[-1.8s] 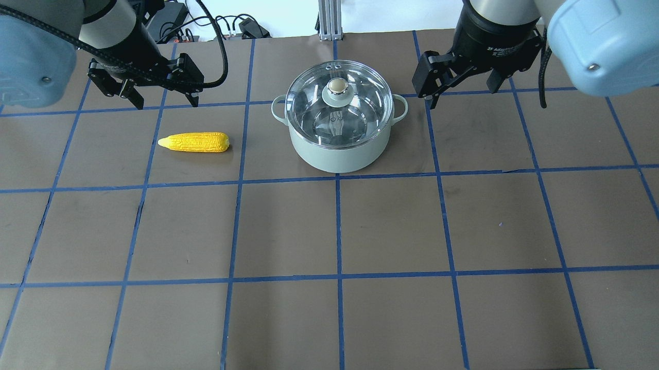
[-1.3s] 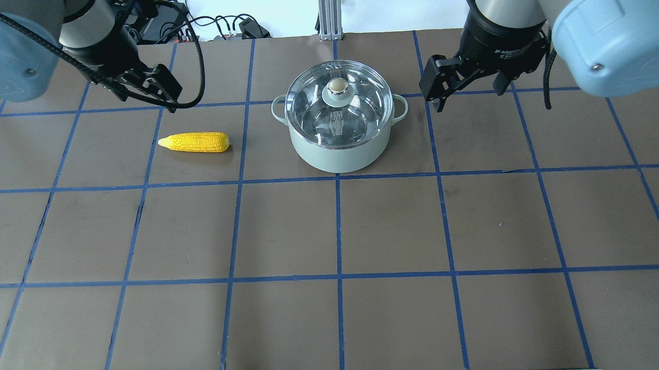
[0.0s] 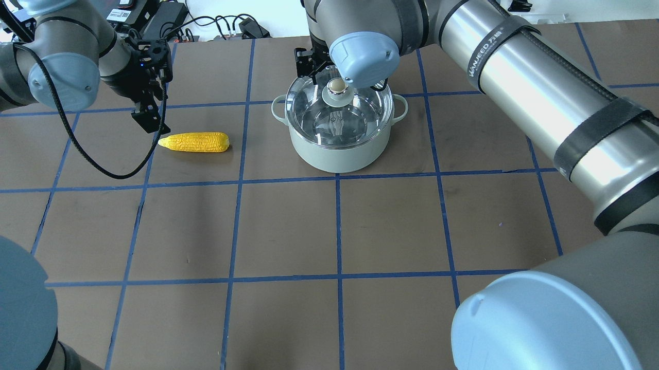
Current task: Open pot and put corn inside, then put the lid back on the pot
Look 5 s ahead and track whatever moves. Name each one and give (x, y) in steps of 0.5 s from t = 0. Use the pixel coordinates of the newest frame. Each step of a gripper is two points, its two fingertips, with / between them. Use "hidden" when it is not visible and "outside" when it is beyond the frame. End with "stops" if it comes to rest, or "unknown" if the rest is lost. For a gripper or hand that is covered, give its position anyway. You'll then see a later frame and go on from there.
yellow corn cob: (195, 143) (195, 143) (195, 143) (195, 143) (195, 142) (192, 131) (193, 96) (241, 66) (301, 67) (335, 83) (340, 91)
glass pot lid: (339, 103) (341, 103) (343, 103) (345, 98) (374, 101) (429, 111) (473, 123) stops
robot's left gripper: (164, 101)/(167, 131) (180, 109)/(174, 139) (188, 117)/(179, 146) (192, 124)/(184, 151) (196, 130)/(190, 154) (193, 131)/(191, 144) (189, 92)/(189, 107) (242, 56)/(243, 70) (300, 60)/(302, 74) (332, 78)/(334, 91) (336, 81)/(338, 102)
robot's right gripper: (318, 83)/(358, 76) (321, 96)/(357, 90) (335, 96)/(356, 93) (332, 87)/(354, 86) (363, 85)/(388, 83) (432, 103)/(462, 97) (459, 108)/(490, 102) stops

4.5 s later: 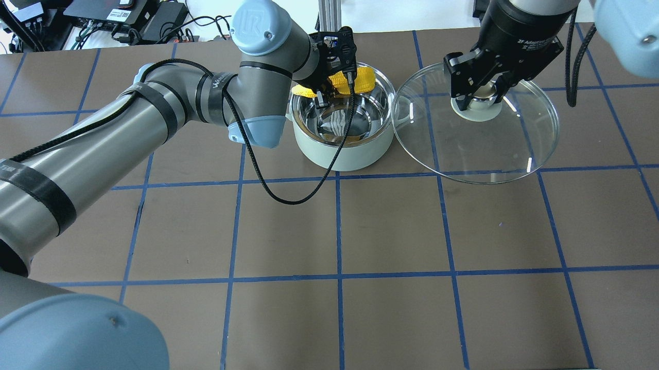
yellow corn cob: (336, 83) (340, 92) (347, 110) (348, 114) (349, 117) stops
glass pot lid: (476, 122) (476, 122) (474, 122) (432, 113) (391, 104) (359, 99) (345, 99) stops
robot's left gripper: (333, 79)/(334, 92) (336, 81)/(338, 102) (331, 71)/(336, 105) (305, 61)/(315, 97) (206, 51)/(230, 79) (151, 63)/(191, 76) (118, 98)/(170, 95) (124, 125)/(175, 118) (136, 129)/(185, 121) (147, 128)/(196, 121) (151, 129)/(201, 122)
robot's right gripper: (461, 107)/(492, 101) (462, 107)/(492, 100) (461, 107)/(492, 100) (452, 85)/(482, 80) (398, 76)/(425, 73) (343, 90)/(367, 87) (330, 85)/(352, 83) (327, 87)/(349, 86) (331, 89)/(353, 89) stops

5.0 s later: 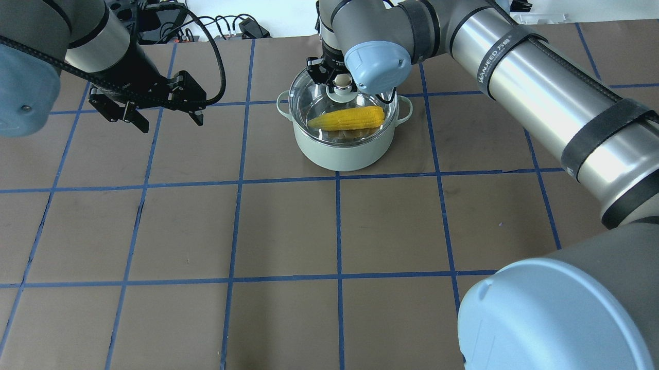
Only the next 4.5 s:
robot's right gripper: (333, 92)/(354, 91) (333, 93)/(354, 92) (336, 93)/(357, 91) (337, 95)/(358, 94) (336, 98)/(360, 97) (328, 86)/(369, 87) (384, 90)/(436, 90) (434, 121)/(494, 119) (456, 105)/(518, 106) (464, 102)/(525, 103)

